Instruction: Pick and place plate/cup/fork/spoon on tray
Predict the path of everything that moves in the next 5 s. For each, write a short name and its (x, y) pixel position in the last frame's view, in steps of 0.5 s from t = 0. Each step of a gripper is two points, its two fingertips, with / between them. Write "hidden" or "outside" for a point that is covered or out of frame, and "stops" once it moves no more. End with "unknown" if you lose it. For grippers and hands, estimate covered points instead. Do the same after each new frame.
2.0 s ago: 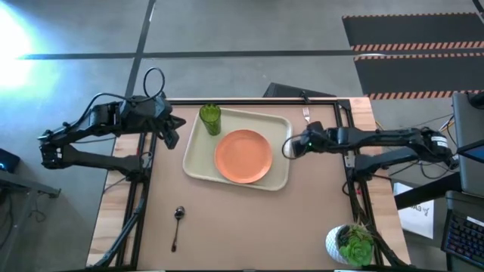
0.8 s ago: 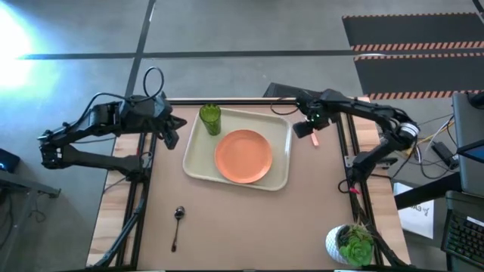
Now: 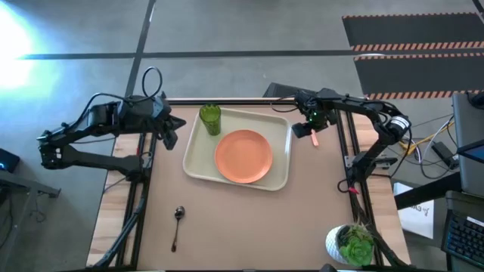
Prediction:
fork with pink handle: (310, 127) (310, 127) (310, 127) (309, 126) (309, 126) (309, 126) (307, 125) (302, 122) (287, 134) (277, 150) (282, 156)
robot's right gripper: (308, 134)/(314, 131) (306, 138)/(313, 136) (306, 138)/(312, 136) (304, 131)/(310, 129) (307, 130)/(313, 128) (306, 136)/(312, 133) (307, 134)/(308, 133) (301, 129)/(303, 129) (287, 148)/(288, 148) (272, 163)/(274, 163) (280, 169)/(281, 169)

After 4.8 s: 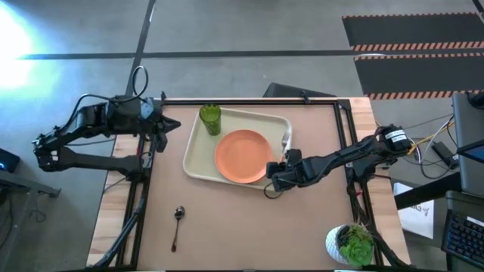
orange plate: (244, 156) (244, 156) (244, 156) (243, 156) (242, 156) (240, 156) (240, 156) (240, 156) (240, 156) (234, 155) (232, 155)
robot's left gripper: (180, 123)/(180, 123) (180, 125)/(180, 125) (179, 124)/(179, 124) (177, 124)/(177, 124) (176, 126)/(176, 126) (185, 132)/(185, 132) (211, 169)/(211, 169) (220, 171)/(220, 171) (220, 164)/(220, 164) (213, 165)/(213, 165) (216, 163)/(216, 163)
robot's right gripper: (279, 167)/(281, 167) (279, 171)/(280, 171) (276, 171)/(277, 171) (274, 170)/(279, 170) (270, 162)/(275, 161) (284, 145)/(290, 143) (289, 136)/(289, 136) (309, 112)/(309, 112) stops

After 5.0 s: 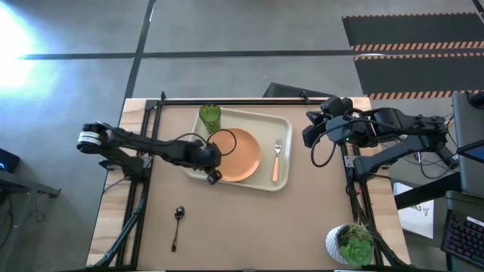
fork with pink handle: (277, 160) (277, 160) (277, 160) (277, 160) (278, 160) (284, 159) (291, 157) stops
orange plate: (232, 155) (232, 155) (232, 155) (232, 155) (233, 154) (240, 155) (247, 157) stops
beige tray: (237, 149) (237, 149) (237, 149) (237, 149) (238, 149) (246, 149) (253, 149) stops
green cup: (211, 119) (211, 119) (211, 119) (211, 119) (212, 119) (217, 121) (222, 123) stops
robot's left gripper: (216, 163)/(216, 163) (192, 153)/(192, 153) (178, 151)/(178, 151) (182, 149)/(182, 149) (185, 155)/(185, 155) (198, 160)/(198, 160) (204, 165)/(204, 165) (204, 172)/(204, 172) (190, 198)/(190, 198) (181, 226)/(181, 226) (178, 235)/(178, 235)
robot's right gripper: (307, 114)/(307, 114) (307, 114)/(307, 114) (305, 118)/(305, 118) (304, 119)/(304, 119) (304, 119)/(305, 119) (305, 119)/(305, 119) (305, 119)/(305, 119) (304, 122)/(304, 122) stops

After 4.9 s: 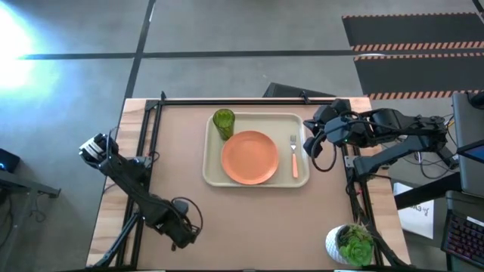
dark metal spoon: (177, 228) (177, 228) (180, 228) (196, 226) (223, 222) (246, 218) stops
robot's left gripper: (179, 235)/(179, 235) (174, 232)/(180, 234) (177, 234)/(185, 236) (190, 230)/(190, 230) (230, 206)/(230, 206) (243, 222)/(243, 222) (245, 219)/(246, 220) (250, 216)/(251, 217) (239, 180)/(239, 180) (206, 145)/(206, 145) (188, 140)/(188, 140)
robot's right gripper: (303, 123)/(304, 123) (303, 123)/(303, 123) (303, 123)/(303, 123) (303, 123)/(303, 123) (303, 123)/(303, 123) (305, 122)/(305, 122) (305, 123)/(305, 123) (302, 129)/(302, 129) (291, 160)/(291, 160) (266, 193)/(266, 193) (248, 218)/(249, 218)

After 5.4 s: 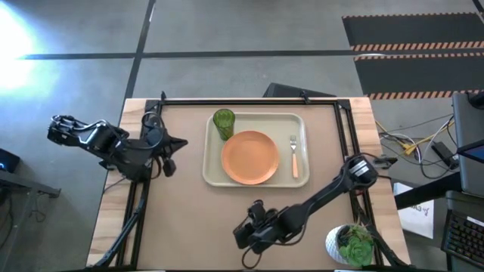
robot's right gripper: (244, 231)/(245, 230) (249, 222)/(254, 221) (246, 215)/(252, 215) (246, 222)/(251, 222) (246, 219)/(251, 218) (234, 216)/(238, 215) (238, 217)/(243, 217) (242, 229)/(246, 228) (257, 238)/(262, 236) (259, 229)/(263, 229) (264, 231)/(268, 231)

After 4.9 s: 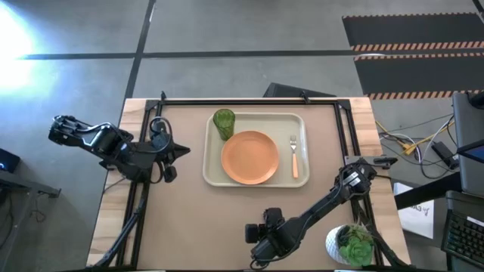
dark metal spoon: hidden hidden hidden hidden hidden (254, 224) hidden (290, 236) (288, 236) stops
robot's right gripper: (263, 231)/(268, 231) (263, 231)/(267, 231) (266, 227)/(270, 227) (266, 224)/(269, 225) (256, 221)/(256, 221) (268, 224)/(269, 224) (292, 222)/(292, 222) (296, 230)/(296, 230) (293, 231)/(293, 231) (287, 230)/(293, 229) (284, 231)/(290, 230)

